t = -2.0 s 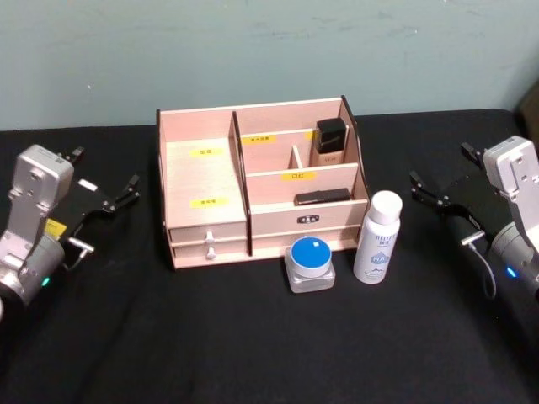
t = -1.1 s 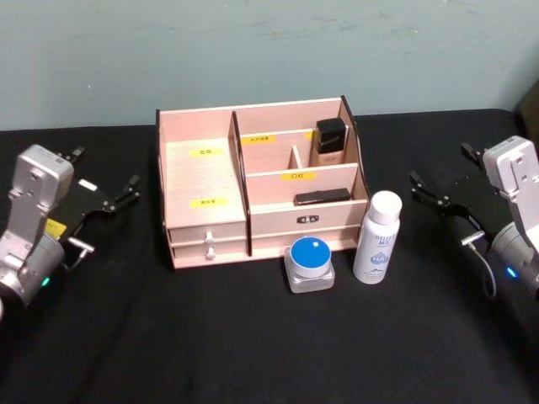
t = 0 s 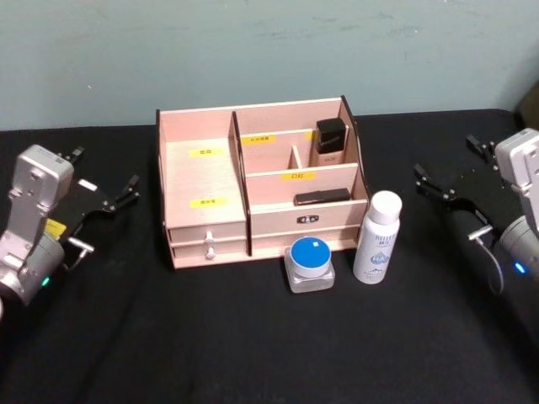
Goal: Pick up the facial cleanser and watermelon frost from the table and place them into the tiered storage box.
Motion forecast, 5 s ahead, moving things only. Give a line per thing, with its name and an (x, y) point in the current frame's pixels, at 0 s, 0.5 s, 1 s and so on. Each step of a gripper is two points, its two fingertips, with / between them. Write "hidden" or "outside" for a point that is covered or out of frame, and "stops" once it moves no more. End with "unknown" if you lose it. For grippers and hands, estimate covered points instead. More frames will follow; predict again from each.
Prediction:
robot's right gripper: (421, 169)/(471, 141) (429, 151)/(482, 117) (429, 167)/(484, 127) (405, 229)/(453, 188) (385, 258)/(428, 224) (379, 257)/(420, 225) (366, 245)/(406, 215) (360, 244)/(400, 215) (353, 237)/(391, 208) (348, 237)/(387, 209) (353, 233)/(381, 212)

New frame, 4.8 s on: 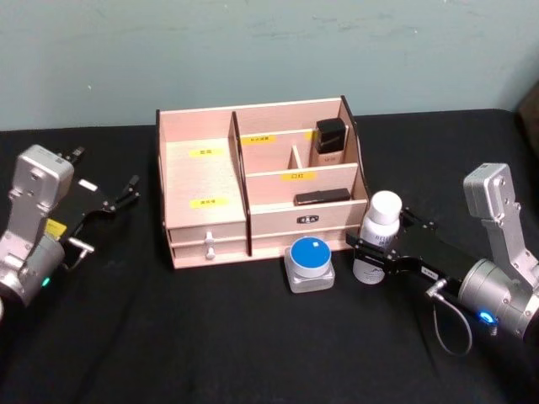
white spray bottle: (377, 238) (376, 239) (378, 238) (383, 224) (371, 197) (335, 173) (299, 149) (283, 132) (275, 123) (270, 121) (269, 123)
robot's right gripper: (350, 235)/(384, 210) (356, 231)/(379, 213) (357, 230)/(380, 213) (365, 220)/(388, 203) (358, 180)/(382, 160) (310, 160)/(334, 138) (275, 140)/(299, 119) (258, 122)/(283, 103) (254, 113)/(278, 95) (248, 113)/(272, 95) (248, 113)/(273, 95)

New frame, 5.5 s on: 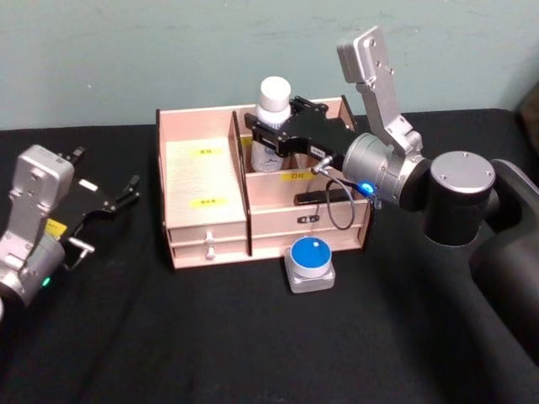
white spray bottle: (270, 127) (269, 136) (268, 141) (267, 146) (263, 147) stops
robot's right gripper: (251, 119)/(275, 102) (251, 129)/(274, 113) (248, 137)/(270, 121) (248, 142)/(270, 126) (244, 145)/(275, 123) (247, 141)/(284, 112) (279, 151)/(316, 114) (310, 222)/(346, 178) (330, 272)/(366, 231) (328, 290)/(363, 252) (313, 281)/(347, 244)

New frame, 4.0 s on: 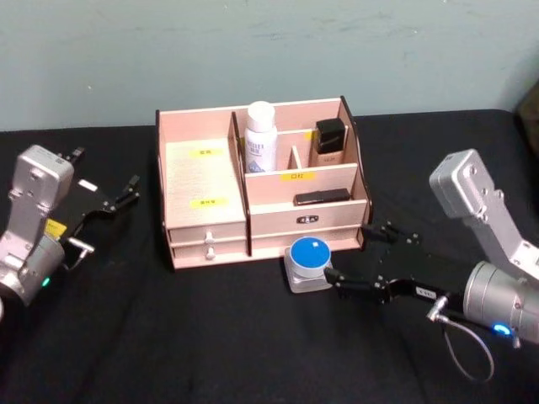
clear jar with blue lid: (309, 265) (309, 265) (309, 265) (309, 265) (309, 265) (309, 265) (309, 265) (309, 265) (308, 266) (304, 263) (287, 251)
robot's right gripper: (330, 272)/(366, 231) (328, 290)/(363, 252) (313, 281)/(347, 244) (299, 276)/(333, 239) (295, 272)/(329, 236) (294, 272)/(328, 236) (292, 274)/(326, 238) (291, 274)/(325, 238) (295, 269)/(320, 243) (293, 269)/(317, 243) (278, 251)/(302, 222)

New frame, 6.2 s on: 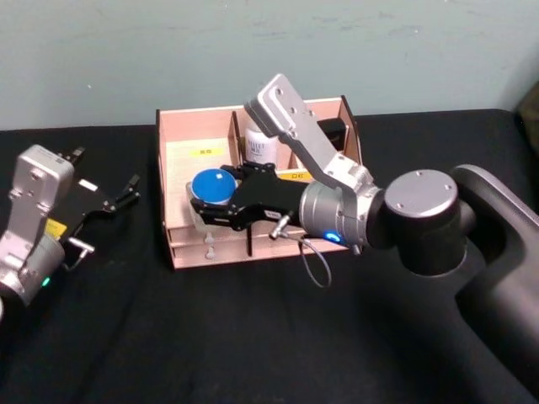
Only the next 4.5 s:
clear jar with blue lid: (212, 200) (213, 188) stops
robot's right gripper: (200, 203)/(226, 173) (200, 189)/(227, 162) (199, 187)/(226, 160) (195, 191)/(230, 156) (195, 172)/(235, 135) (202, 145)/(247, 103) (322, 97)/(378, 63) (408, 85)/(464, 66) (407, 113)/(460, 95) (407, 113)/(460, 95)

